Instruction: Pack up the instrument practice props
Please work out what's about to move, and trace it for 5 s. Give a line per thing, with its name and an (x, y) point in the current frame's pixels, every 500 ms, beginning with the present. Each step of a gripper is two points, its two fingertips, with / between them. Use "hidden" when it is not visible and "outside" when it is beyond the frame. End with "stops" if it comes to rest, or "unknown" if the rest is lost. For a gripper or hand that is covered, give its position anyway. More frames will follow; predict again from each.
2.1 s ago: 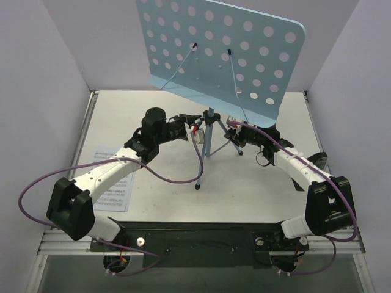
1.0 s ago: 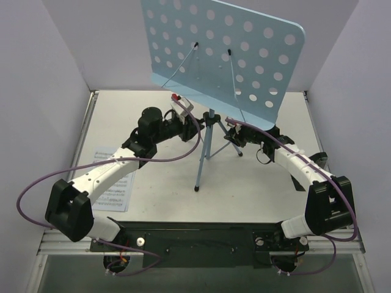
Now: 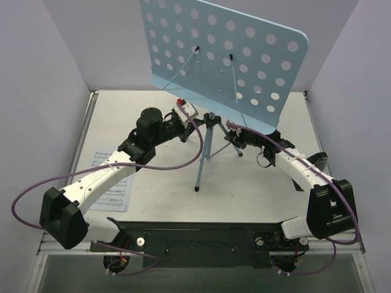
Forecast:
light blue music stand: (220, 86) (220, 84) (221, 81) (222, 79) (221, 80) (217, 80) (210, 78) (206, 78) stops
robot's left gripper: (201, 121)/(202, 122) (202, 119)/(202, 119) (202, 117)/(205, 119) (203, 115)/(204, 116) (204, 113)/(208, 119) (204, 116)/(204, 116) (197, 114)/(197, 114) (188, 118)/(189, 112) (148, 145)/(160, 140) (183, 115)/(189, 131) (197, 113)/(197, 120)
robot's right gripper: (224, 138)/(225, 136) (225, 137)/(226, 136) (226, 136)/(226, 135) (226, 135)/(226, 134) (226, 136)/(226, 134) (225, 136)/(225, 134) (219, 133)/(219, 132) (216, 132)/(216, 130) stops

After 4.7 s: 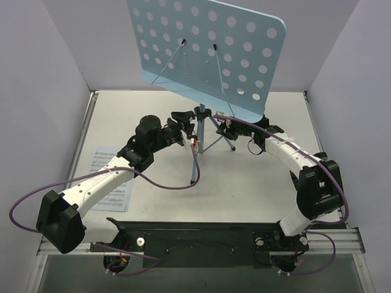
light blue music stand: (205, 78) (205, 78) (205, 78) (204, 78) (204, 76) (201, 80) (191, 82) (198, 82) (203, 85) (205, 86) (202, 85)
robot's left gripper: (192, 111)/(194, 124) (197, 111)/(197, 119) (194, 112)/(193, 119) (191, 115)/(192, 116) (190, 116)/(191, 116) (189, 119)/(189, 119) (180, 122)/(180, 117) (153, 141)/(162, 138) (175, 121)/(183, 137) (192, 120)/(195, 130) (194, 120)/(194, 120)
robot's right gripper: (216, 132)/(216, 130) (216, 132)/(216, 131) (216, 132)/(216, 131) (215, 132)/(216, 131) (214, 133)/(214, 132) (214, 135)/(214, 133) (211, 136)/(212, 135) (213, 137)/(213, 136) stops

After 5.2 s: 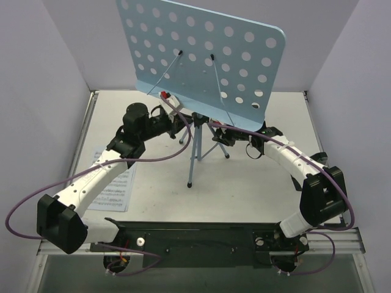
robot's left gripper: (191, 118)/(191, 118) (186, 113)/(190, 115) (177, 109)/(186, 112) (176, 113)/(185, 116) (176, 122)/(187, 130) (176, 114)/(187, 122) (173, 109)/(185, 116) (171, 143)/(181, 154) (181, 153)/(187, 165) (186, 157)/(191, 169) (190, 159)/(195, 169)
robot's right gripper: (212, 139)/(213, 138) (211, 139)/(212, 138) (210, 141)/(211, 139) (210, 141)/(211, 139) (210, 141)/(211, 139) (210, 141)/(211, 139) (210, 141)/(211, 139) (213, 141)/(222, 129) (207, 119)/(213, 110) (193, 116)/(195, 109) (188, 109)/(189, 106)

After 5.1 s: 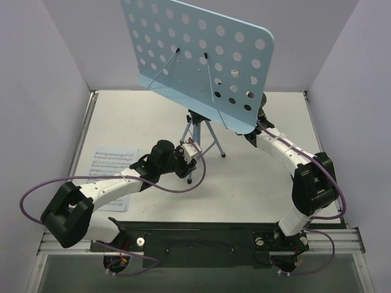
light blue music stand: (197, 82) (195, 79) (189, 85) (186, 122) (187, 143) (190, 145) (191, 143) (189, 138) (181, 130) (171, 116) (168, 114)
robot's left gripper: (191, 160)/(196, 168) (189, 168)/(190, 169) (182, 180)/(184, 184) (187, 184)/(188, 187) (185, 183)/(185, 183) (159, 165)/(166, 166) (139, 143)/(152, 136) (146, 132)/(150, 129) (141, 112)/(141, 112) (138, 88)/(139, 88) (135, 83)/(135, 83)
robot's right gripper: (188, 108)/(189, 105) (186, 108)/(187, 106) (180, 103)/(182, 102) (185, 126)/(186, 126) (188, 139)/(189, 140) (187, 138)/(188, 139) (187, 134)/(189, 135) (189, 134)/(190, 135) (181, 138)/(182, 139) (172, 126)/(174, 126) (165, 121)/(166, 122)

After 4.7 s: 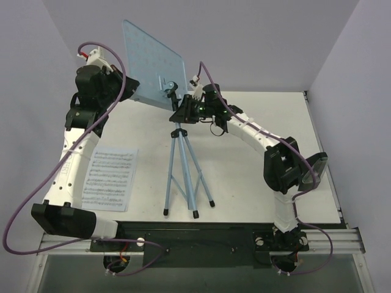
light blue music stand: (167, 107) (169, 120) (173, 124) (169, 124) (166, 124) (164, 119) (171, 124) (178, 119) (190, 133) (191, 138) (186, 133)
robot's left gripper: (138, 82)/(138, 82) (139, 93)/(139, 93) (141, 100)/(142, 99) (137, 98)/(137, 98) (133, 98)/(133, 98) (133, 94)/(134, 94) (143, 86)/(146, 84) (170, 72)/(176, 70) (193, 78)/(197, 77) (187, 96)/(194, 95) (178, 106)/(185, 106)
robot's right gripper: (169, 120)/(170, 120) (163, 117)/(172, 120) (172, 120)/(187, 120) (171, 142)/(189, 134) (186, 162)/(201, 154) (187, 163)/(189, 162) (184, 159)/(185, 159) (180, 157)/(181, 158) (191, 165)/(191, 166) (195, 156)/(199, 166) (206, 160)/(217, 167)

